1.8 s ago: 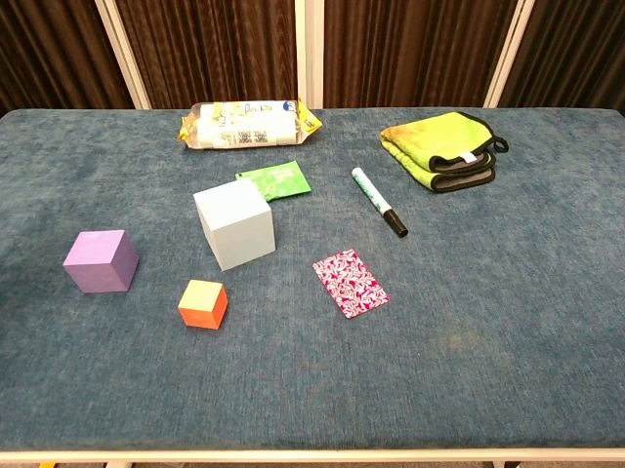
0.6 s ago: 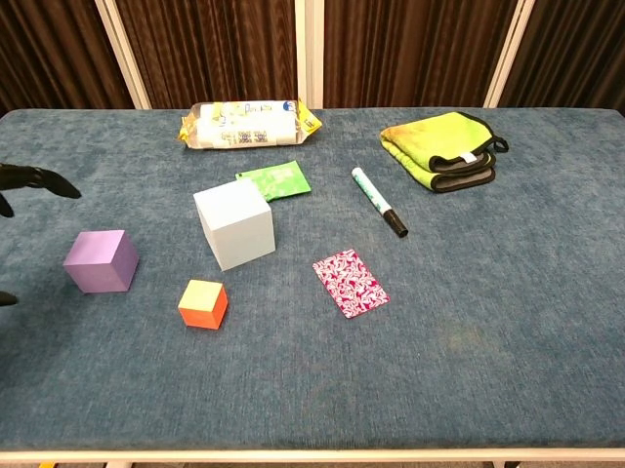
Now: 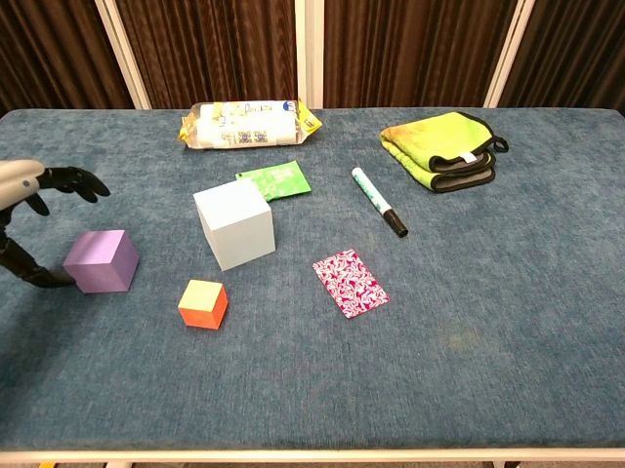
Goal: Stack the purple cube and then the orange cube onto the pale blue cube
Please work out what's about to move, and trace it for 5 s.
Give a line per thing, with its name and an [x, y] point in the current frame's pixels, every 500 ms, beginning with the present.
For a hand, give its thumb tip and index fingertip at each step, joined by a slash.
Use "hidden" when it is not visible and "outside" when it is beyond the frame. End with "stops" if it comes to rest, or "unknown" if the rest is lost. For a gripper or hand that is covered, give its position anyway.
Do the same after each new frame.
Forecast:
purple cube: [102, 261] [102, 261] [112, 253] [132, 201] [157, 162] [199, 170] [211, 175] [226, 181] [225, 179] [233, 183] [231, 184]
five-fingered robot hand: [74, 280]/[106, 193] [81, 284]/[111, 210] [96, 267]/[117, 213] [117, 216]/[132, 161] [145, 176]/[154, 121] [188, 183]/[194, 130] [203, 191]/[207, 135] [218, 196]/[222, 141] [218, 194]/[220, 140] [227, 199]/[228, 144] [223, 200]/[227, 143]

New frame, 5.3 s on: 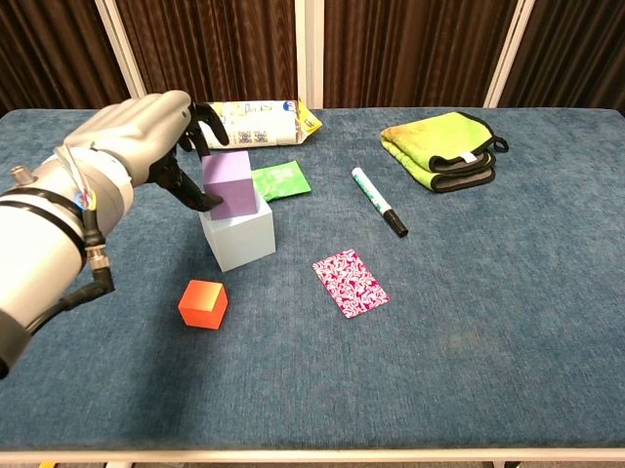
five-fingered robot hand: [221, 200]/[226, 142] [221, 207]/[228, 131] [146, 172]/[151, 87] [54, 214]/[74, 142] [30, 305]/[71, 247] [67, 360]/[122, 315] [122, 339]/[176, 304] [167, 341]/[222, 313] [183, 338]/[239, 320] [186, 326]/[241, 310] [183, 320]/[240, 309]

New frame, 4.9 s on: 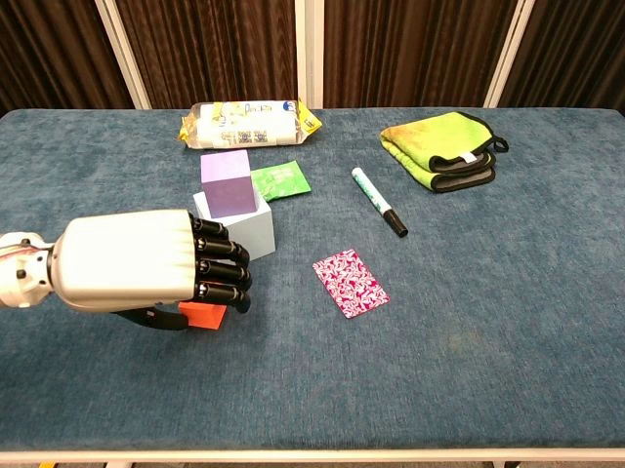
orange cube: [203, 304] [201, 305] [200, 305] [198, 306] [189, 301] [149, 263] [122, 175] [143, 133] [187, 130] [170, 129] [189, 134]
five-fingered robot hand: [186, 323]/[242, 310] [175, 316]/[232, 309] [172, 318]/[228, 311] [174, 317]/[228, 310] [169, 312]/[221, 305] [129, 273]/[180, 264] [101, 189]/[152, 173] [122, 149]/[175, 128] [171, 147]/[224, 120] [159, 145]/[204, 116] [178, 151]/[224, 122]

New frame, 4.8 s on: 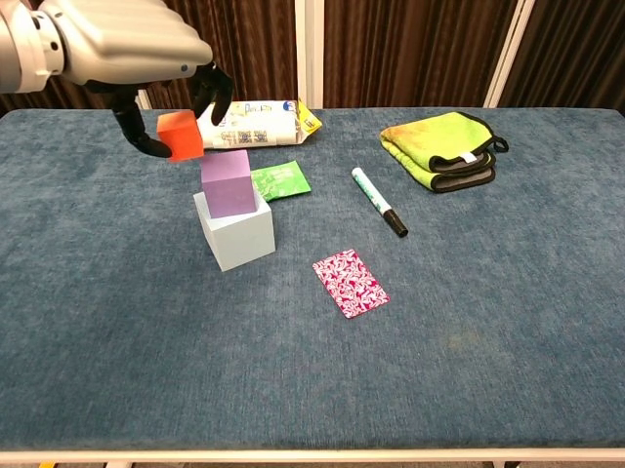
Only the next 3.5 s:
orange cube: [181, 136] [202, 133] [216, 149] [217, 146] [220, 151] stops
five-fingered robot hand: [170, 152]/[216, 123] [190, 150]/[237, 122] [203, 167]/[251, 137] [206, 164]/[251, 136] [208, 168]/[255, 141] [206, 171]/[263, 138] [140, 156]/[217, 110] [51, 131]/[133, 81]

